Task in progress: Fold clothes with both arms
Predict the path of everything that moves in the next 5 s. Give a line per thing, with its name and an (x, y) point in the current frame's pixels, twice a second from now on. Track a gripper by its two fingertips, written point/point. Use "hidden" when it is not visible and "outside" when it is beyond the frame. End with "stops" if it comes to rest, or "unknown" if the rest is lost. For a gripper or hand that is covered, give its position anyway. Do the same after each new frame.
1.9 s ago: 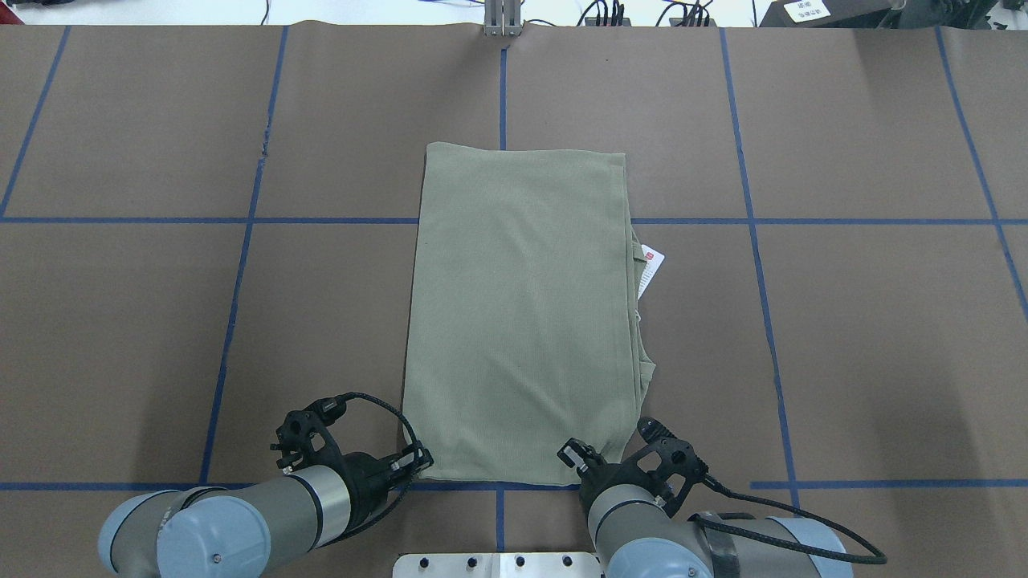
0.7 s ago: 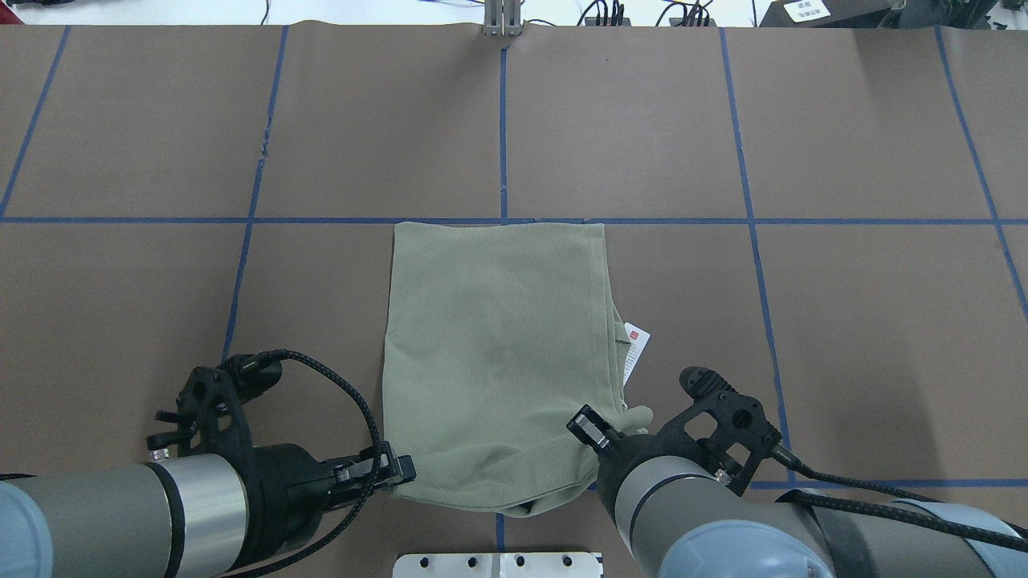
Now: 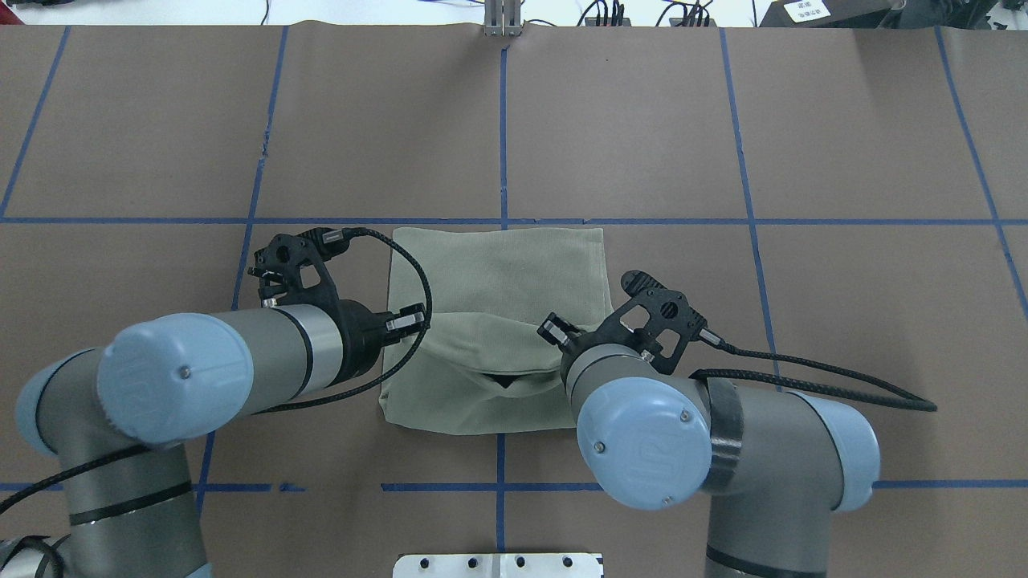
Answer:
olive green garment: (501, 332) (501, 324) (501, 319) (501, 318) (501, 317) (501, 316) (501, 316) (522, 294) (536, 278) stops
robot's left gripper: (412, 323)/(414, 322) (394, 270)/(395, 269) (401, 255)/(403, 255) (406, 250)/(408, 249) (393, 240)/(418, 237) (350, 223)/(407, 227) (349, 230)/(407, 231) (350, 231)/(408, 231) (352, 234)/(410, 233) (381, 265)/(439, 266) (394, 268)/(449, 270)
robot's right gripper: (580, 338)/(583, 339) (576, 279)/(578, 281) (565, 261)/(567, 262) (566, 259)/(568, 260) (548, 251)/(576, 265) (516, 298)/(575, 317) (539, 294)/(595, 307) (583, 232)/(635, 245) (594, 174)/(648, 187) (567, 169)/(624, 179) (557, 184)/(610, 201)

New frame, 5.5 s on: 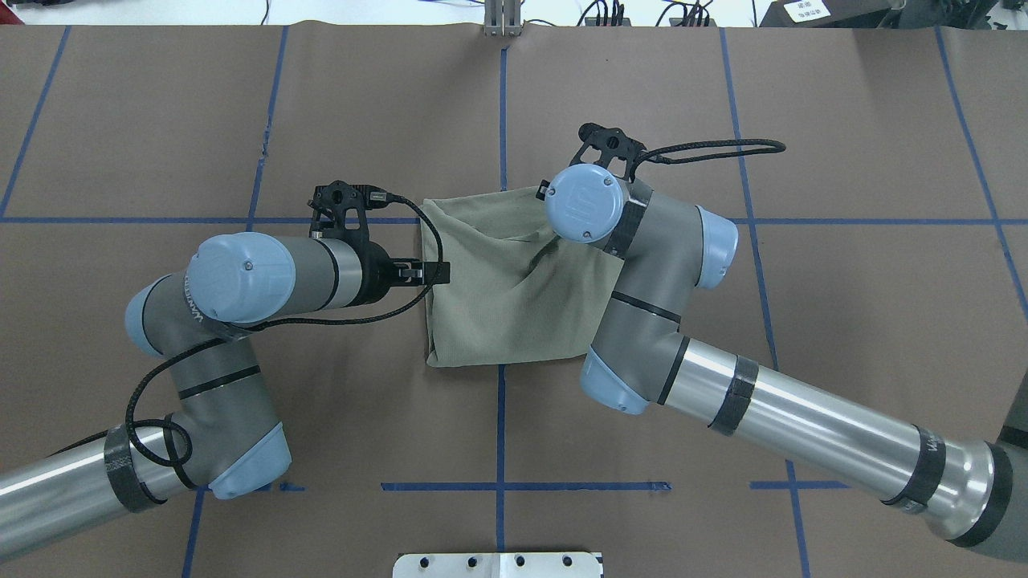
robot's left gripper: (392, 268)/(446, 271) (391, 268)/(445, 271) (391, 267)/(445, 270) (391, 268)/(445, 270) (390, 268)/(444, 270) (389, 268)/(444, 270) (409, 258)/(465, 259) (404, 235)/(459, 234) (365, 190)/(417, 186) (357, 167)/(412, 165) (284, 152)/(352, 163)
robot's right gripper: (570, 202)/(601, 215) (570, 199)/(592, 209) (574, 208)/(575, 209) (589, 197)/(590, 197) (608, 190)/(611, 191) (578, 173)/(620, 183) (593, 162)/(654, 169) (597, 165)/(659, 171) (595, 173)/(657, 179) (596, 177)/(658, 180) (655, 157)/(718, 150)

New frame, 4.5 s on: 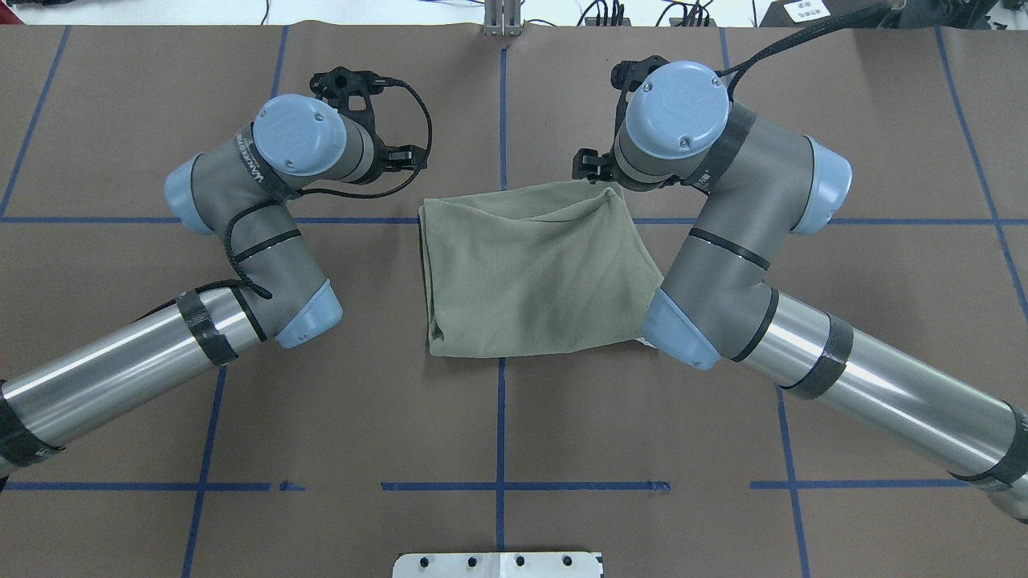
robot's left gripper: (356, 166)/(411, 165) (277, 150)/(345, 162) (73, 79)/(144, 115) outside outside outside outside outside outside stops
robot's right gripper: (597, 177)/(659, 180) (662, 155)/(725, 148) (858, 121)/(926, 102) outside outside outside outside outside outside stops

